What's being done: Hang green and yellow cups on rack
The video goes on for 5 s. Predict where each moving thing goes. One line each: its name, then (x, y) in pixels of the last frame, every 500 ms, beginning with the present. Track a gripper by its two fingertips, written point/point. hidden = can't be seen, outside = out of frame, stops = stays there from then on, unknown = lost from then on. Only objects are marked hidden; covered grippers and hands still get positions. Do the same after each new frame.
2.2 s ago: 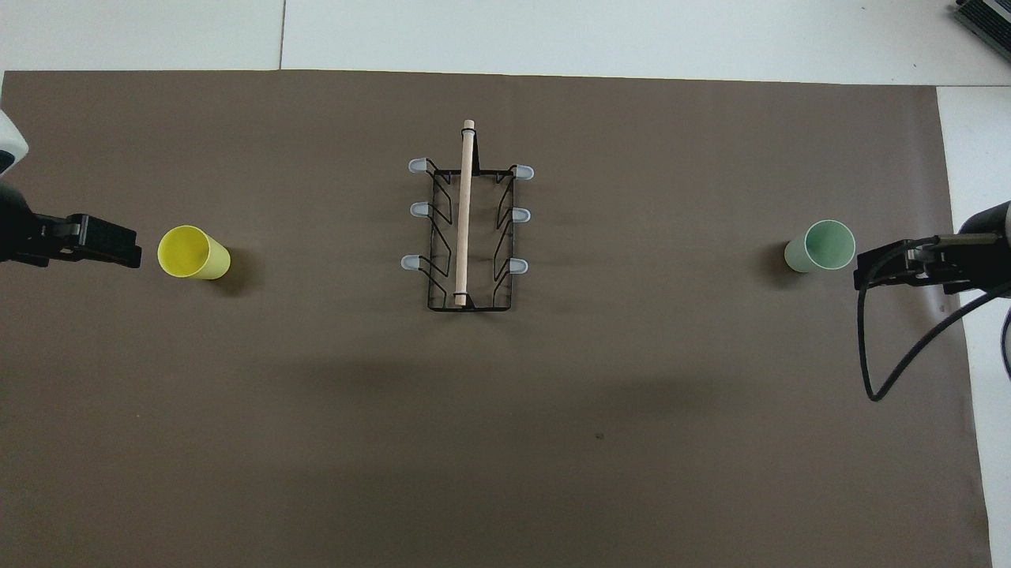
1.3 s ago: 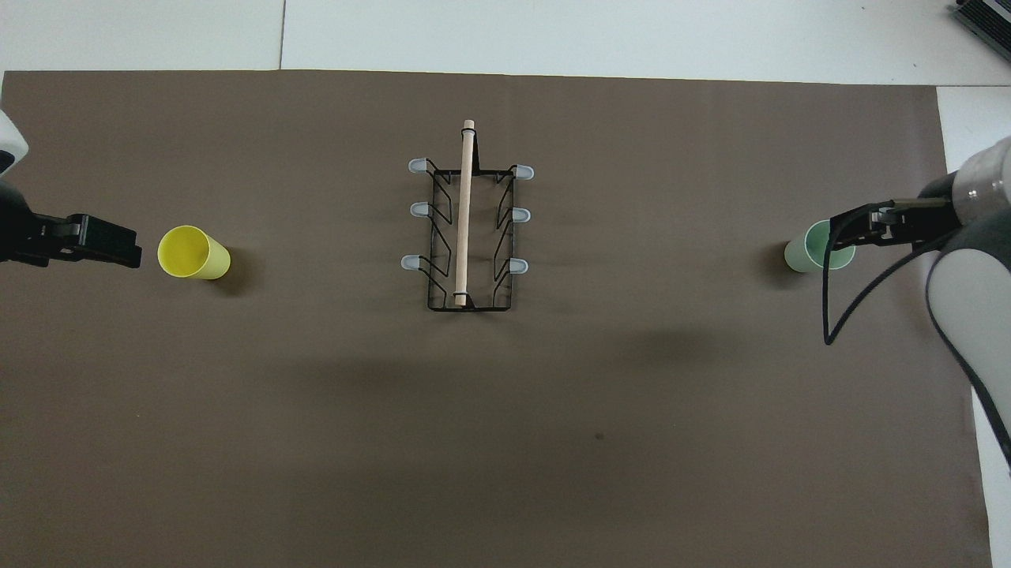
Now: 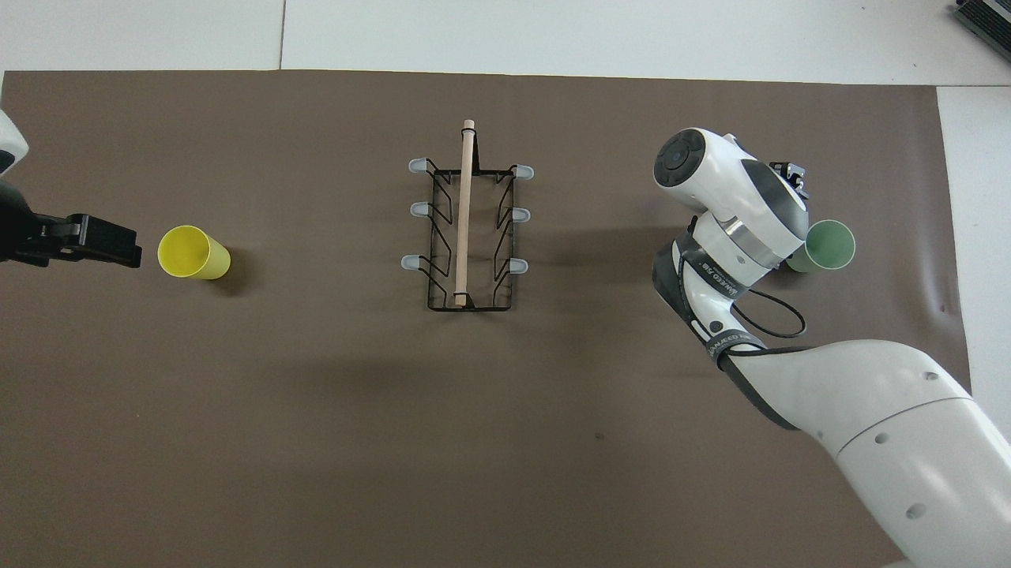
green cup: (821, 246) (821, 246) (821, 246) (821, 246) (830, 249) (810, 236) (777, 218) (717, 191) (672, 166) (652, 149) (622, 160)
robot's left gripper: (131, 257)/(43, 257) (131, 257)/(43, 257) (131, 257)/(43, 257) (131, 257)/(43, 257) (131, 257)/(43, 257) (131, 257)/(43, 257) (131, 257)/(43, 257) (131, 257)/(44, 257) (131, 254)/(43, 256) (135, 215)/(55, 222) (135, 192)/(67, 207)
robot's right gripper: (802, 196)/(786, 250) (804, 219)/(806, 273) (807, 224)/(815, 278) (812, 227)/(823, 278) (824, 230)/(833, 267) (812, 225)/(813, 263) (777, 201)/(760, 240) (734, 182)/(704, 215) (675, 159)/(643, 189) (649, 130)/(619, 161) (617, 134)/(586, 166)

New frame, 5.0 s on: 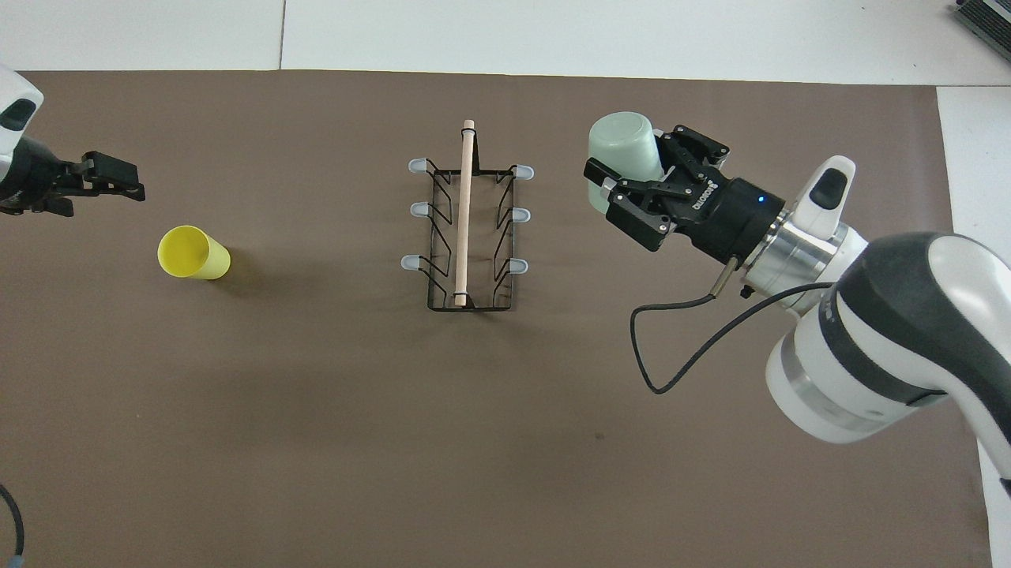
green cup: (622, 159) (564, 198) (540, 238) (523, 261) (519, 267) (518, 270) (512, 273) stops
yellow cup: (193, 252) (193, 252) (193, 252) (193, 252) (193, 252) (203, 258) (180, 246) (169, 232) (207, 234) (260, 236) (309, 220)
robot's left gripper: (135, 192)/(67, 207) (142, 181)/(93, 219) (131, 191)/(116, 245) (155, 226)/(159, 280) (190, 238)/(195, 291) (217, 239)/(220, 284) (201, 224)/(204, 265) (176, 198)/(175, 242) (220, 203)/(199, 244) (264, 198)/(230, 234) (324, 184)/(277, 209)
robot's right gripper: (618, 134)/(587, 166) (560, 171)/(528, 203) (538, 209)/(510, 246) (518, 234)/(495, 270) (515, 240)/(491, 277) (515, 244)/(491, 281) (525, 235)/(492, 286) (594, 192)/(549, 244) (671, 168)/(629, 224) (765, 148)/(730, 208) (809, 131)/(774, 194)

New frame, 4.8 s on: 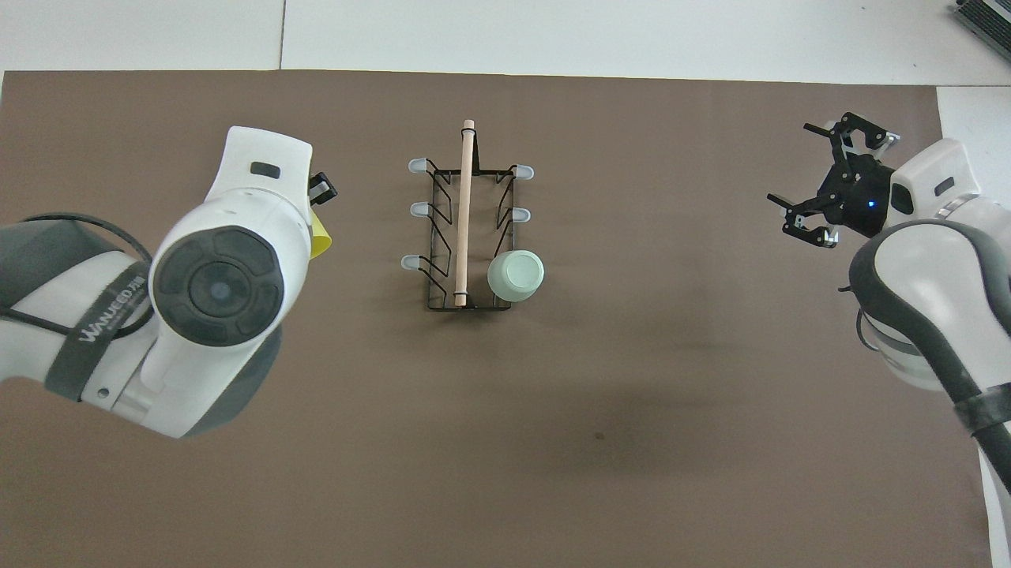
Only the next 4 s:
yellow cup: (302, 230) (324, 197) (348, 207) (384, 233) (401, 247) (412, 264) stops
robot's left gripper: (302, 191)/(258, 218) (344, 172)/(294, 193) (367, 176)/(323, 202) (398, 205)/(359, 231) (420, 217)/(372, 249) (416, 220)/(359, 258) (366, 203)/(298, 234) (290, 212)/(213, 224) (167, 241)/(84, 232)
robot's right gripper: (806, 130)/(773, 194) (827, 145)/(788, 205) (888, 183)/(831, 230) (933, 251)/(855, 260) (968, 286)/(886, 277) (966, 282)/(883, 274) (933, 278)/(848, 271) (935, 276)/(850, 269) (949, 280)/(862, 273)

